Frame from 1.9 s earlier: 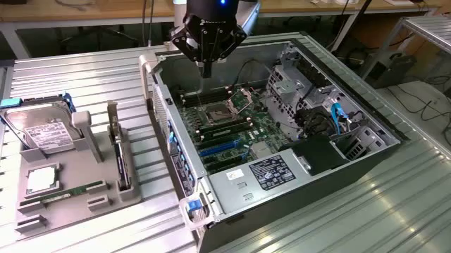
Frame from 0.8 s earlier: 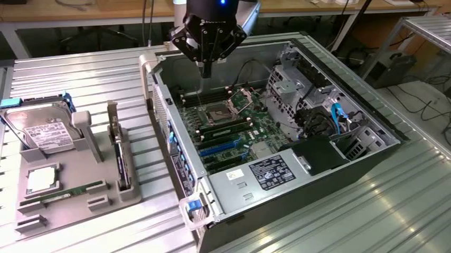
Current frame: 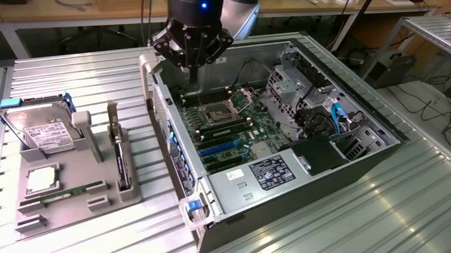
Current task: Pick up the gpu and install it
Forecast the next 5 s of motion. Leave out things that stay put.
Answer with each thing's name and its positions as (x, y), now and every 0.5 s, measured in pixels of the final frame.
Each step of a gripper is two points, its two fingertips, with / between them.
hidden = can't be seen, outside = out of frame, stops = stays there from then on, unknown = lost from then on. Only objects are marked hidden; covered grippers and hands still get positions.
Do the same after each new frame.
gripper: (191, 83)/(191, 83) (179, 88)/(179, 88) (167, 92)/(167, 92) (153, 97)/(153, 97) (140, 103)/(140, 103) (126, 110)/(125, 110) (110, 117)/(110, 117) (110, 118)/(109, 118) (110, 118)/(109, 118) (110, 118)/(109, 118) (117, 116)/(102, 119)

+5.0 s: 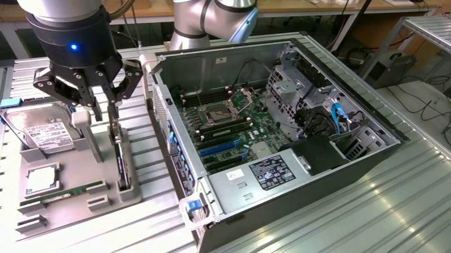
gripper: (117, 116)/(102, 119) (120, 116)/(99, 120) (121, 120)/(100, 124) (123, 126)/(102, 130) (124, 131)/(104, 135) (125, 135)/(106, 138) (126, 138)/(107, 142) (127, 141)/(108, 145) (128, 144)/(109, 148) (128, 148)/(110, 152) (128, 151)/(110, 154)

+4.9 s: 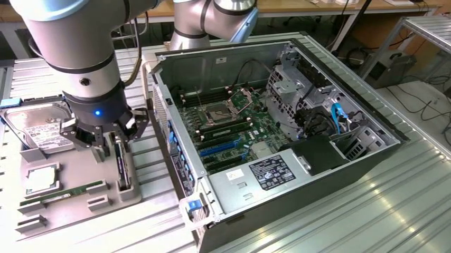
graphics card with black fan: (119, 153) (119, 153) (119, 153) (119, 153) (119, 153) (119, 153) (118, 153) (118, 153) (118, 152) (117, 150) (115, 144)

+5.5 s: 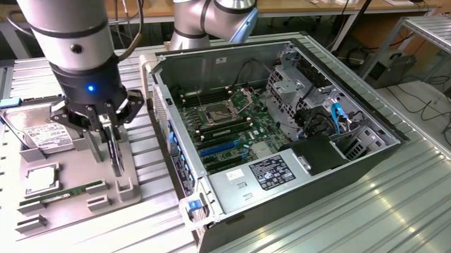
graphics card with black fan: (111, 136) (107, 125) (108, 115) (118, 108) (128, 100) (137, 93) (149, 88) (166, 86) (182, 84) (198, 83) (212, 82)
gripper: (117, 138)/(108, 140) (114, 127)/(104, 129) (110, 116)/(99, 118) (109, 105)/(97, 107) (118, 99)/(106, 101) (135, 91)/(123, 93) (155, 85)/(144, 87) (174, 81)/(163, 83) (190, 78)/(180, 80) (203, 76)/(193, 77) (216, 75)/(207, 77)

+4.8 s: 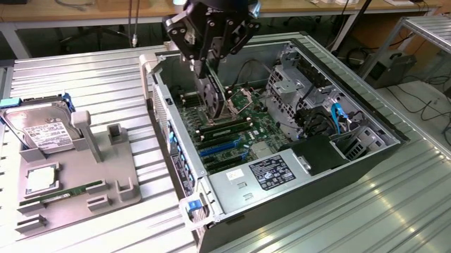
graphics card with black fan: (207, 82) (220, 82) (232, 83) (241, 84) (248, 85) (252, 86) (252, 86) (252, 86) (250, 85) stops
gripper: (211, 75)/(202, 76) (224, 76)/(215, 77) (237, 78)/(228, 80) (251, 81)/(243, 83) (258, 83)/(250, 84) (258, 83)/(250, 84) (258, 83)/(250, 84) (258, 83)/(250, 84) (257, 83)/(250, 85) stops

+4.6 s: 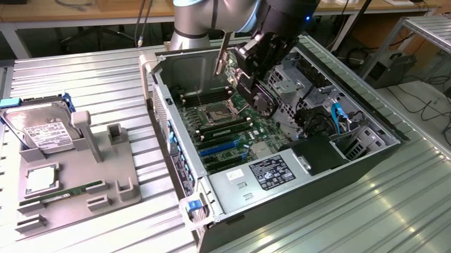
graphics card with black fan: (248, 84) (247, 84) (245, 85) (243, 87) (242, 89) (240, 91) (239, 92) (238, 94) (238, 96) stops
gripper: (255, 83)/(249, 86) (254, 84)/(248, 87) (253, 84)/(248, 88) (252, 85)/(248, 90) (250, 87)/(248, 92) (250, 88)/(248, 93) (249, 89)/(248, 95) (248, 90)/(249, 96) (248, 91)/(249, 97) stops

